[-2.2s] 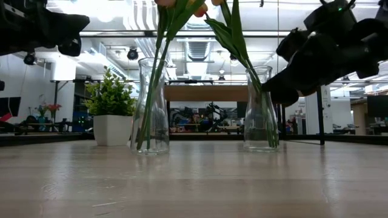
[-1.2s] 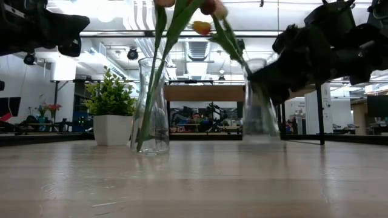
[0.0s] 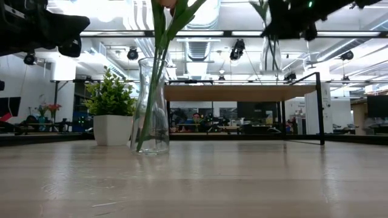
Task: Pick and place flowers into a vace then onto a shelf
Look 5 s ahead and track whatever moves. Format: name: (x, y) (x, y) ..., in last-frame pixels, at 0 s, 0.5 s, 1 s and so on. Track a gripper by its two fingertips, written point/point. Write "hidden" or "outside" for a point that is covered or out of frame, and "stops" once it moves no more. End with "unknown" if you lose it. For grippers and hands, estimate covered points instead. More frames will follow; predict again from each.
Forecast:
clear glass vase: (271, 48) (272, 56) (273, 63) (274, 86) (275, 120) (266, 136) (247, 135) (238, 135) (242, 135) stops
orange-red tulip with green stem: (273, 21) (276, 28) (279, 35) (301, 78) (336, 144) (340, 174) (319, 172) (309, 173) stops
dark red tulip with green stem: (266, 21) (266, 30) (266, 38) (289, 73) (328, 126) (344, 151) (340, 151) stops
pale pink tulip with green stem: (271, 18) (273, 26) (276, 34) (297, 68) (332, 119) (347, 146) (343, 150) stops
robot's right gripper: (261, 35)/(267, 38) (262, 58)/(269, 60) (260, 57)/(271, 61) (266, 36)/(270, 48) (278, 30)/(280, 44) (278, 30)/(280, 44) (278, 33)/(280, 46) (265, 44)/(258, 47) (245, 62)/(229, 46) (258, 96)/(227, 80) (265, 126)/(226, 110)

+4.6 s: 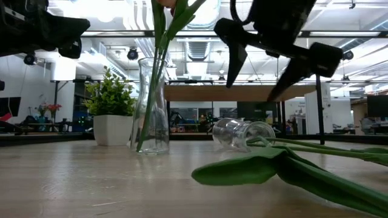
clear glass vase: (244, 135) (244, 135) (247, 135) (255, 136) (257, 136) (266, 136) (274, 136) (277, 136) (283, 135) (288, 127) (288, 119)
orange-red tulip with green stem: (310, 173) (310, 173) (313, 171) (318, 170) (319, 170) (321, 170) (321, 172) (322, 174) (325, 173) (326, 169) (326, 160)
dark red tulip with green stem: (339, 152) (339, 152) (342, 152) (343, 152) (343, 152) (346, 152) (349, 155) (351, 158) (353, 158) (355, 150) (354, 132)
pale pink tulip with green stem: (343, 150) (343, 150) (345, 150) (346, 151) (346, 151) (349, 152) (351, 154) (354, 156) (356, 156) (358, 149) (356, 128)
robot's right gripper: (263, 103)/(229, 87) (265, 132)/(226, 117) (265, 153)/(227, 143) (264, 152)/(245, 147) (268, 155)/(247, 150) (281, 158)/(258, 154) (293, 173)/(267, 167) (292, 172)/(265, 166) (296, 156)/(268, 152) (302, 147)/(273, 144) (298, 126)/(269, 126)

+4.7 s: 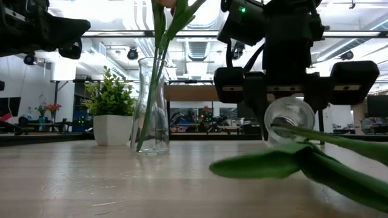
clear glass vase: (289, 122) (287, 116) (285, 110) (279, 107) (276, 92) (274, 65) (267, 68) (272, 51) (278, 49) (284, 53) (293, 64)
orange-red tulip with green stem: (326, 167) (327, 156) (327, 145) (324, 127) (342, 104) (346, 76) (338, 89) (329, 168) (321, 186) (315, 185) (315, 185)
dark red tulip with green stem: (355, 145) (353, 123) (352, 101) (321, 79) (278, 38) (272, 8) (241, 8) (251, 3) (251, 2) (245, 4) (239, 17)
pale pink tulip with green stem: (358, 145) (355, 116) (352, 87) (327, 51) (297, 21) (279, 4) (250, 5) (257, 3) (257, 2) (252, 4) (245, 13)
robot's right gripper: (301, 142)/(271, 140) (300, 130)/(271, 130) (301, 115)/(272, 115) (291, 111)/(263, 111) (289, 88)/(261, 89) (286, 40)/(259, 41) (266, 59)/(244, 60) (271, 31)/(251, 33) (267, 20)/(254, 25) (268, 29)/(259, 35) (268, 48)/(266, 54)

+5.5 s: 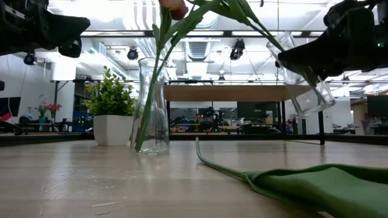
clear glass vase: (301, 75) (292, 87) (278, 62) (276, 47) (273, 65) (280, 40) (278, 36) (275, 32) (263, 22) (236, 5) (172, 33)
dark red tulip with green stem: (244, 23) (238, 35) (230, 16) (246, 2) (233, 15) (252, 2) (257, 3) (262, 5) (260, 5) (246, 2) (164, 3)
pale pink tulip with green stem: (250, 16) (250, 24) (238, 12) (256, 2) (238, 12) (259, 2) (262, 3) (266, 5) (262, 5) (249, 2) (167, 3)
robot's right gripper: (276, 59)/(274, 64) (265, 71)/(265, 75) (255, 50)/(256, 54) (260, 29)/(259, 36) (252, 49)/(252, 54) (263, 24)/(263, 32) outside/(263, 8) (272, 18)/(268, 26) outside outside outside

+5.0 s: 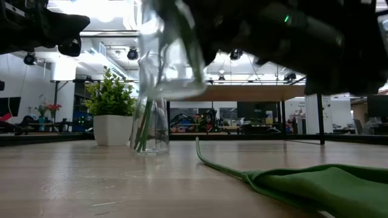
clear glass vase: (172, 33) (134, 56) (117, 75) (129, 88) (132, 88) stops
dark red tulip with green stem: (164, 3) (124, 7) (100, 10) (99, 13) (103, 13) (109, 14) (114, 15) (120, 15) stops
pale pink tulip with green stem: (167, 3) (127, 7) (102, 10) (101, 13) (105, 13) (111, 14) (117, 15) (123, 15) stops
robot's right gripper: outside outside/(89, 13) (87, 24)/(96, 44) (95, 38)/(102, 54) (97, 42)/(105, 59) (113, 47)/(120, 71) (167, 34)/(163, 56) (252, 44)/(218, 46) (315, 60)/(244, 37) (323, 180)/(248, 149) (306, 178)/(249, 161)

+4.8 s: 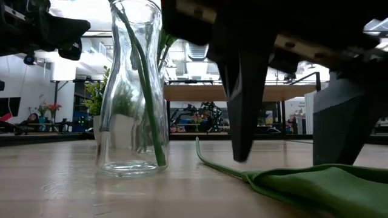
orange-red tulip with green stem: (315, 185) (319, 187) (318, 180) (314, 179) (312, 178) (312, 178) (339, 180) (328, 94) (283, 23) hidden hidden
robot's right gripper: (319, 182)/(245, 155) (296, 179)/(273, 173) (306, 180)/(306, 180) (303, 168)/(298, 168) (295, 155)/(238, 135) (301, 183)/(248, 165) (298, 183)/(296, 183) (318, 139)/(317, 139) (274, 1)/(274, 1) outside outside

